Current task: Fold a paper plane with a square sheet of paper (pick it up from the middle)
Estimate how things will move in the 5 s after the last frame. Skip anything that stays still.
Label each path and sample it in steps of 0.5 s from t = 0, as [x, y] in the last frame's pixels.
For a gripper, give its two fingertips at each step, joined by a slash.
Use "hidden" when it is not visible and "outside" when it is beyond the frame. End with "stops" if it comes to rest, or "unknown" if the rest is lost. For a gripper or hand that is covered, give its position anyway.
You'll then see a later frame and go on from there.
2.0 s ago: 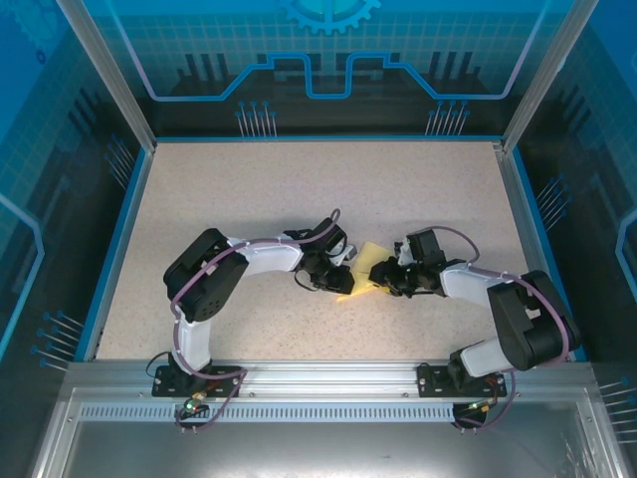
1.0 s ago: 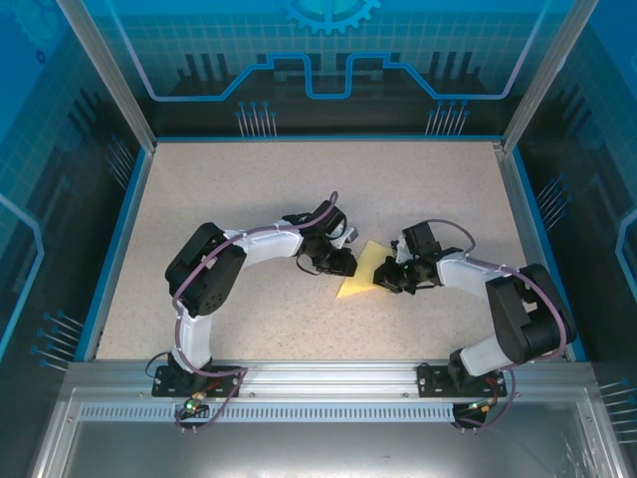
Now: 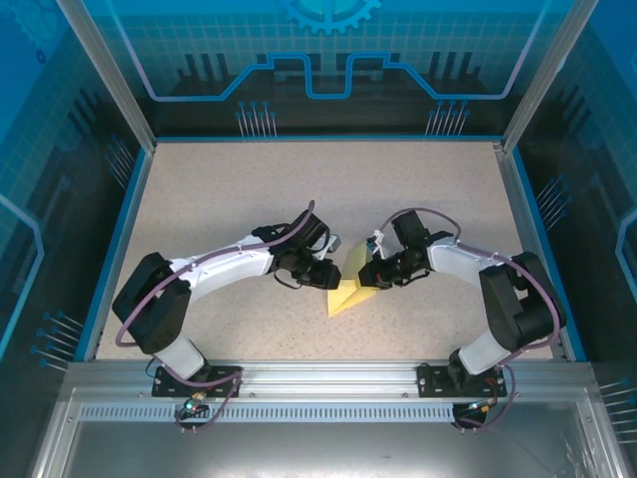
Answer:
robot's left gripper: [329, 284]/[336, 285] [327, 288]/[334, 289] [332, 301]/[338, 302] [335, 303]/[339, 304] [334, 295]/[338, 296] [335, 294]/[338, 295] [336, 294]/[339, 295] [337, 293]/[341, 294] [334, 293]/[337, 294] stops
robot's right gripper: [357, 285]/[358, 285] [352, 291]/[353, 292] [355, 290]/[357, 291] [357, 296]/[359, 296] [359, 297]/[362, 298] [357, 296]/[361, 297] [353, 297]/[358, 299] [354, 297]/[355, 298] [356, 299]/[357, 299] [356, 299]/[358, 300] [353, 293]/[357, 295]

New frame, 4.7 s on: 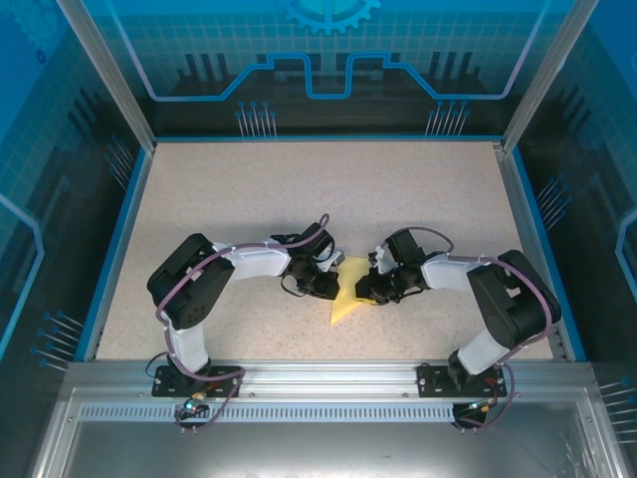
robot's right gripper: [354, 297]/[358, 299] [352, 293]/[356, 295] [347, 293]/[352, 295] [343, 292]/[347, 294] [346, 298]/[349, 299] [348, 301]/[350, 301] [349, 302]/[350, 302] [349, 302]/[351, 302] [349, 302]/[351, 303] [344, 297]/[350, 299] [343, 296]/[348, 298]

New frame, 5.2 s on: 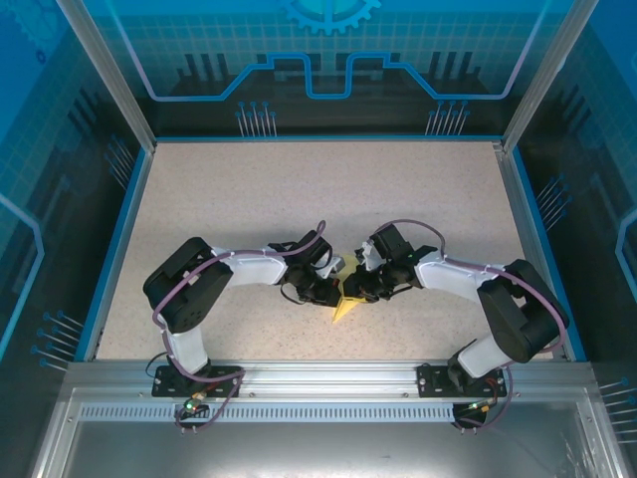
robot's right gripper: [343, 296]/[348, 297] [342, 296]/[346, 298] [340, 296]/[344, 297] [339, 295]/[343, 296] [352, 297]/[361, 300] [352, 297]/[362, 300] [352, 293]/[357, 295] [350, 287]/[353, 289] [342, 286]/[344, 287] [339, 288]/[340, 289] [336, 287]/[337, 288]

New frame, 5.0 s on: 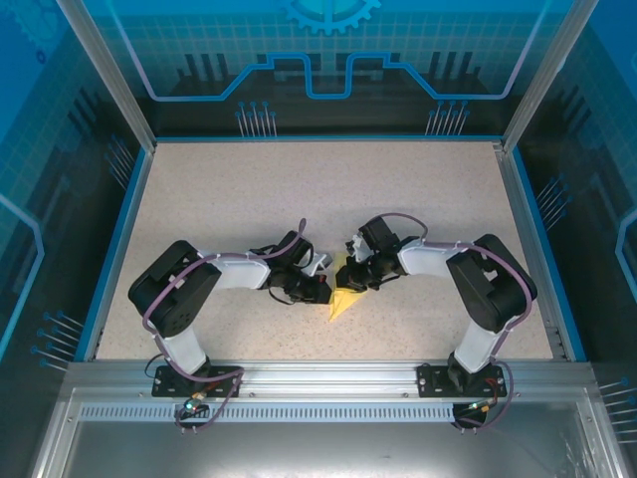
robot's left gripper: [330, 302]/[331, 302] [330, 299]/[330, 299] [332, 302]/[332, 302] [332, 303]/[332, 303] [332, 306]/[333, 306] [333, 307]/[333, 307] [333, 307]/[333, 307] [334, 308]/[334, 308] [336, 309]/[336, 309] [336, 314]/[336, 314] [332, 318]/[332, 318]
robot's right gripper: [336, 287]/[337, 288] [335, 288]/[336, 288] [334, 289]/[336, 290] [332, 285]/[333, 286] [332, 287]/[334, 287] [332, 285]/[338, 287] [337, 276]/[342, 277] stops

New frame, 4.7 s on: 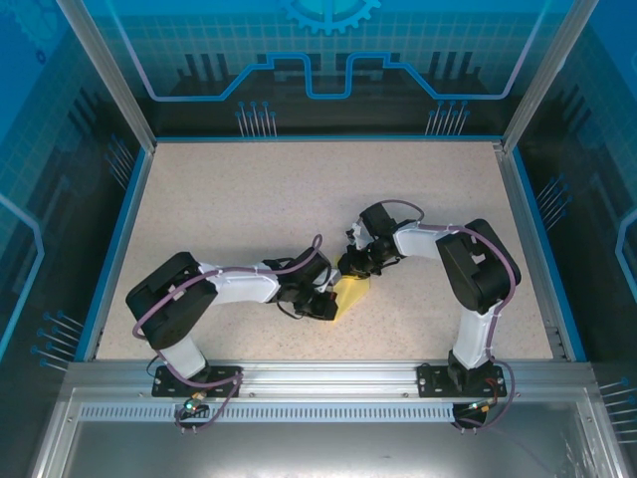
robot's left gripper: [333, 317]/[333, 317] [329, 320]/[330, 320] [343, 302]/[344, 302] [340, 308]/[340, 308] stops
robot's right gripper: [340, 275]/[343, 276] [340, 275]/[343, 276] [340, 275]/[343, 276] [340, 275]/[343, 276] [340, 275]/[343, 276] [341, 272]/[346, 274] [349, 290]/[351, 291] [343, 290]/[344, 290] [340, 289]/[340, 289] [338, 291]/[338, 291] [347, 272]/[347, 272]

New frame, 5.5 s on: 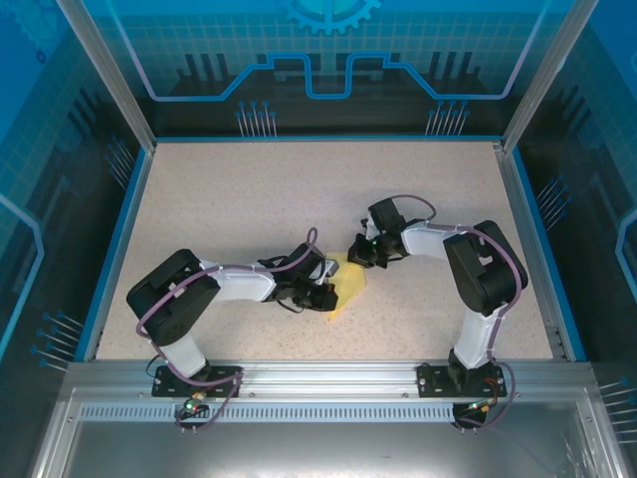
robot's left gripper: [334, 307]/[334, 307] [332, 305]/[332, 305] [330, 306]/[330, 306] [331, 306]/[331, 306] [328, 310]/[328, 310] [327, 314]/[327, 314] [319, 326]/[319, 326] [316, 313]/[317, 313] [328, 295]/[330, 295] stops
robot's right gripper: [350, 261]/[350, 261] [351, 257]/[351, 257] [362, 240]/[362, 240] [339, 279]/[339, 279] [339, 283]/[339, 283] [338, 284]/[338, 284] [338, 284]/[338, 284] [338, 284]/[338, 284] [347, 274]/[351, 275] [343, 277]/[351, 281] [335, 278]/[343, 282]

